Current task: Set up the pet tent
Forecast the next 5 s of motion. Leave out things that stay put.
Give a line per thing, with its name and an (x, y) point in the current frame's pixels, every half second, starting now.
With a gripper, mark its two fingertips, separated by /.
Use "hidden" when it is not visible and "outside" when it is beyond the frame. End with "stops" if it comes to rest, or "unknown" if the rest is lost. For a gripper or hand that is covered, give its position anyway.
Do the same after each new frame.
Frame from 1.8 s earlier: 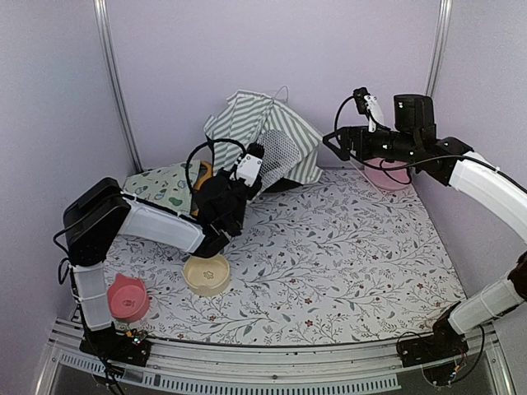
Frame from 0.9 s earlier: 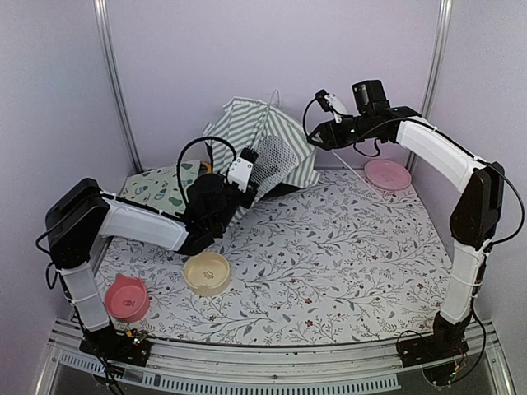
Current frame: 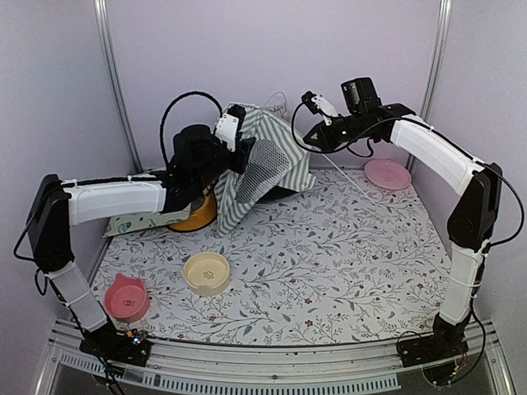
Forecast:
green-and-white striped pet tent: (259, 163) (256, 165) (255, 166) (249, 169) (242, 173) (242, 174) (240, 176) (237, 178) (229, 175) (222, 172) (228, 173)
thin white tent pole: (318, 152) (312, 155) (311, 157) (305, 161) (300, 164) (297, 165) (288, 167) (280, 169) (274, 166) (269, 164) (275, 165)
robot's left gripper: (241, 135)/(254, 141) (254, 134)/(256, 135) (266, 144)/(267, 146) (212, 100)/(223, 95) (225, 119)/(233, 108) (234, 119)/(236, 115) (237, 122)/(237, 121) (237, 121)/(237, 120) (227, 119)/(227, 118) (205, 112)/(205, 112) (209, 112)/(209, 112)
robot's right gripper: (304, 141)/(304, 141) (299, 146)/(299, 146) (299, 148)/(299, 148) (301, 156)/(301, 156) (289, 157)/(289, 157) (289, 158)/(289, 158) (274, 162)/(289, 144) (267, 154)/(274, 147) (276, 162)/(276, 162) (306, 199)/(306, 198) (286, 168)/(303, 152)

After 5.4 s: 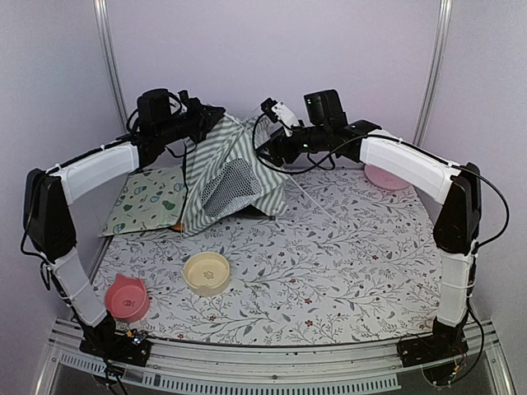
green-and-white striped pet tent: (232, 174) (236, 173) (245, 181) (221, 167) (223, 168) (226, 167) (230, 169) (232, 170) (232, 170) (222, 168) (217, 170)
thin white tent pole: (279, 166) (282, 159) (284, 160) (265, 154) (266, 155) (272, 150) (276, 145) (279, 146) (281, 145) (274, 136) (269, 139)
robot's left gripper: (223, 112)/(223, 111) (219, 107)/(219, 107) (207, 112)/(207, 112) (186, 106)/(186, 105) (196, 105)/(196, 104) (199, 108)/(199, 107) (201, 120)/(207, 109) (222, 113)/(234, 113) (231, 116)/(232, 116) (258, 128)/(258, 128) (241, 115)/(248, 116)
robot's right gripper: (257, 152)/(272, 138) (278, 169)/(278, 169) (306, 195)/(307, 194) (312, 206)/(324, 196) (305, 193)/(321, 177) (309, 200)/(310, 199) (310, 189)/(310, 189) (308, 184)/(308, 184) (307, 181)/(307, 181) (288, 154)/(288, 154) (280, 157)/(280, 157)

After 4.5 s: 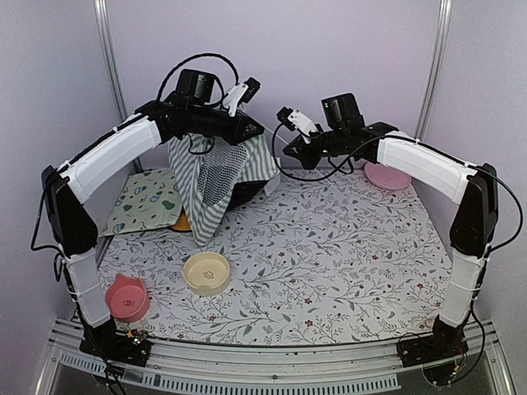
green-and-white striped pet tent: (221, 168) (217, 170) (216, 170) (220, 169) (229, 168) (234, 172) (239, 173) (245, 169) (254, 162) (260, 169) (271, 176)
thin white tent pole: (273, 135) (269, 139) (268, 139) (275, 139) (291, 141) (295, 147) (290, 149) (300, 149) (315, 147) (320, 153) (353, 169)
robot's left gripper: (262, 131)/(262, 131) (229, 108)/(239, 110) (198, 137)/(214, 138) (219, 134)/(219, 134) (238, 133)/(238, 133) (239, 140)/(239, 141) (238, 141)/(239, 141) (241, 138)/(242, 138) (253, 123)/(254, 123) (251, 134)/(251, 134) (267, 139)/(268, 139)
robot's right gripper: (284, 152)/(284, 152) (281, 159)/(281, 159) (284, 158)/(284, 158) (285, 159)/(285, 159) (285, 145)/(285, 145) (277, 152)/(285, 142) (307, 174)/(322, 156) (319, 181)/(319, 181) (312, 158)/(312, 158) (306, 157)/(309, 154) (318, 147)/(344, 128)

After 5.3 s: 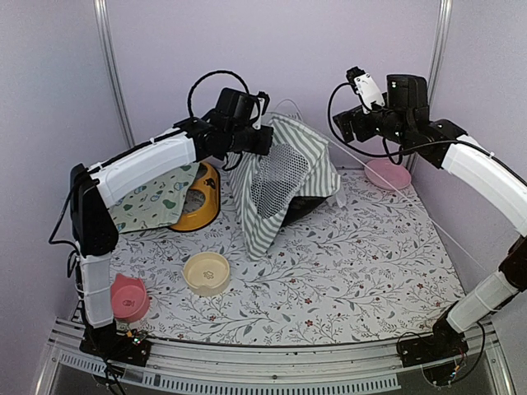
green-and-white striped pet tent: (280, 179) (275, 175) (269, 170) (267, 169) (267, 169) (269, 168) (276, 152) (282, 161) (278, 166) (272, 156) (274, 156)
thin white tent pole: (386, 182) (359, 170) (332, 159) (327, 159) (326, 160) (325, 160) (325, 135) (332, 142) (332, 143) (333, 133) (344, 133)
robot's left gripper: (266, 139)/(267, 139) (263, 134)/(264, 134) (260, 127)/(261, 128) (258, 124)/(259, 124) (260, 127)/(260, 127) (272, 131)/(272, 131) (277, 116)/(278, 117) (272, 121)/(272, 121) (285, 137)/(285, 137) (266, 115)/(267, 115) (263, 104)/(263, 104)
robot's right gripper: (333, 119)/(364, 105) (325, 131)/(354, 114) (349, 209)/(371, 192) (350, 218)/(370, 206) (361, 222)/(363, 220) (355, 225)/(355, 225) (349, 198)/(349, 198) (346, 179)/(346, 179) (343, 137)/(370, 121) (332, 108)/(363, 96) (247, 173)/(279, 164)

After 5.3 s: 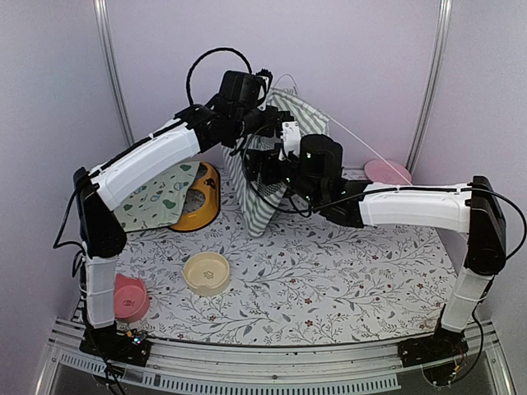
green-and-white striped pet tent: (275, 156) (285, 155) (272, 169) (272, 172) (272, 171) (266, 166) (272, 171) (281, 175) (288, 178) (296, 180) (302, 181)
thin white tent pole: (351, 133) (359, 128) (378, 132) (371, 125) (373, 122) (331, 100) (312, 97) (312, 99) (314, 101) stops
robot's left gripper: (265, 115)/(265, 115) (267, 113)/(270, 113) (238, 94)/(257, 96) (198, 117)/(215, 117) (180, 120)/(197, 119) (198, 131)/(211, 133) (211, 138)/(219, 143) (228, 172)/(234, 176) (238, 180)/(238, 180) (247, 182)/(247, 183) (251, 183)/(251, 183)
robot's right gripper: (241, 153)/(274, 148) (251, 151)/(264, 150) (289, 145)/(289, 145) (236, 167)/(264, 159) (236, 174)/(257, 167) (266, 162)/(266, 162) (307, 149)/(307, 149) (316, 166)/(316, 166) (314, 168)/(332, 159) (284, 134)/(296, 136) (256, 141)/(265, 145)

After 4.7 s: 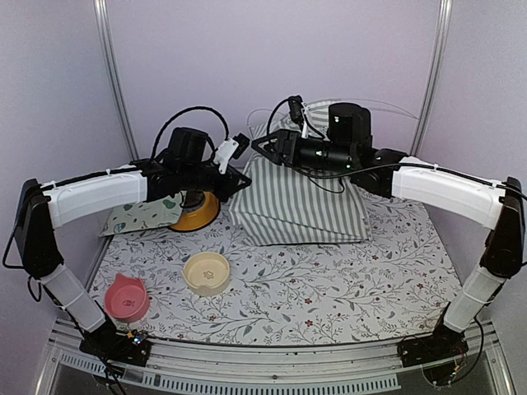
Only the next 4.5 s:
green-and-white striped pet tent: (300, 180) (303, 182) (304, 177) (308, 175) (296, 161) (306, 157) (309, 156) (310, 155) (318, 167) (315, 176)
thin white tent pole: (315, 103) (317, 104) (315, 101) (319, 97) (311, 87) (314, 80) (316, 78) (317, 77) (323, 84) (323, 100)
robot's left gripper: (249, 182)/(250, 183) (252, 183)/(252, 184) (252, 180)/(253, 180) (250, 173)/(258, 180) (234, 197)/(244, 206) (238, 197)/(245, 204) (241, 199)/(247, 205) (246, 199)/(247, 200) (243, 197)/(243, 197) (238, 199)/(238, 199)
robot's right gripper: (254, 144)/(266, 148) (256, 139)/(261, 142) (256, 142)/(260, 145) (261, 142)/(261, 142) (266, 132)/(266, 132) (268, 119)/(268, 119) (269, 116)/(269, 116) (270, 114)/(270, 114) (282, 113)/(282, 113) (291, 123)/(291, 123)

